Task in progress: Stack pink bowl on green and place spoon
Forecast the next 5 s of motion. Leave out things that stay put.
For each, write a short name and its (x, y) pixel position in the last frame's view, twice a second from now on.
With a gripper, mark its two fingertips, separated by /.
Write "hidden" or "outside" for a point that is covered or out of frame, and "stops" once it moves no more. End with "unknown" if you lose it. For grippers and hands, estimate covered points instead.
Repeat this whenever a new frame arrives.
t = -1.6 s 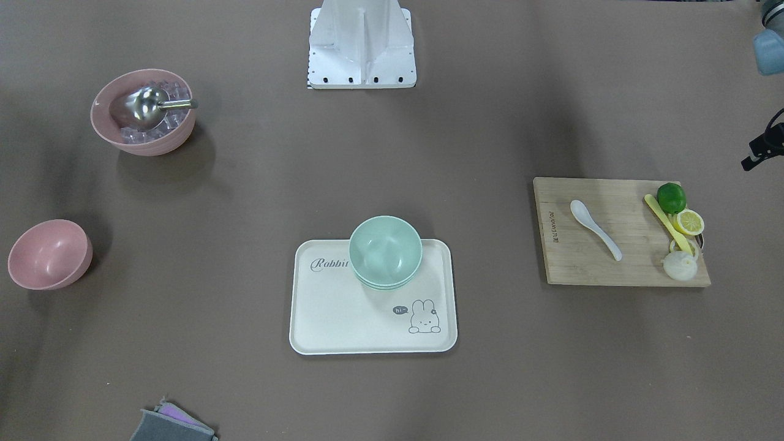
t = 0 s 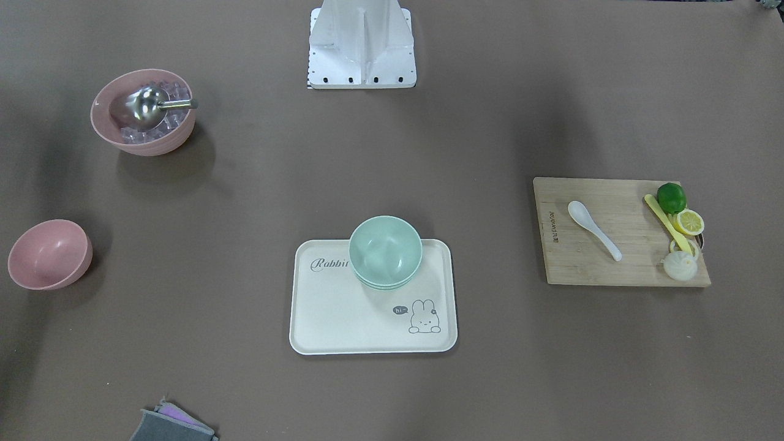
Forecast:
small pink bowl: (50, 255) (50, 255) (50, 255) (50, 255) (50, 255) (104, 256) (173, 257) (239, 255) (291, 242) (344, 228) (366, 230)
white soup spoon: (593, 228) (593, 228) (593, 228) (593, 228) (593, 228) (593, 228) (593, 228) (593, 228) (595, 227) (596, 226) (556, 224)
robot's left gripper: outside outside outside outside/(774, 174) outside/(769, 175) outside/(751, 180) (700, 203)/(660, 208) (638, 224)/(606, 232) (614, 237)/(590, 243) (600, 242)/(594, 243) (582, 238)/(580, 239)
robot's right gripper: outside outside outside (9, 257)/outside (43, 262)/(8, 263) (41, 265)/(39, 265) (107, 278)/(105, 278) (229, 260)/(226, 260) (310, 238)/(308, 238) (330, 232)/(328, 232) (336, 232)/(334, 232)

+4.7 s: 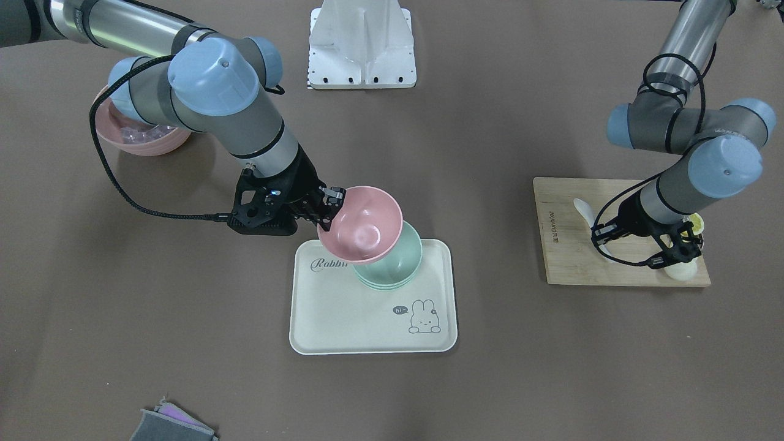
small pink bowl: (360, 224) (369, 232) (378, 241) (385, 247) stops
white soup spoon: (597, 225) (538, 224) (479, 223) (429, 224) (418, 235) (408, 246) (401, 254) stops
robot's left gripper: (597, 242)/(594, 242) (567, 239)/(565, 240) (509, 245)/(507, 246) (425, 243)/(422, 243) (401, 251)/(396, 252) (494, 250)/(457, 256) (661, 252)/(618, 245) outside/(755, 216) outside outside outside
robot's right gripper: (332, 232)/(329, 232) (340, 234)/(337, 234) (356, 244)/(352, 243) (356, 255)/(318, 252) (259, 249)/(215, 248) (213, 256)/(168, 255) (78, 269)/(28, 275) outside outside outside outside

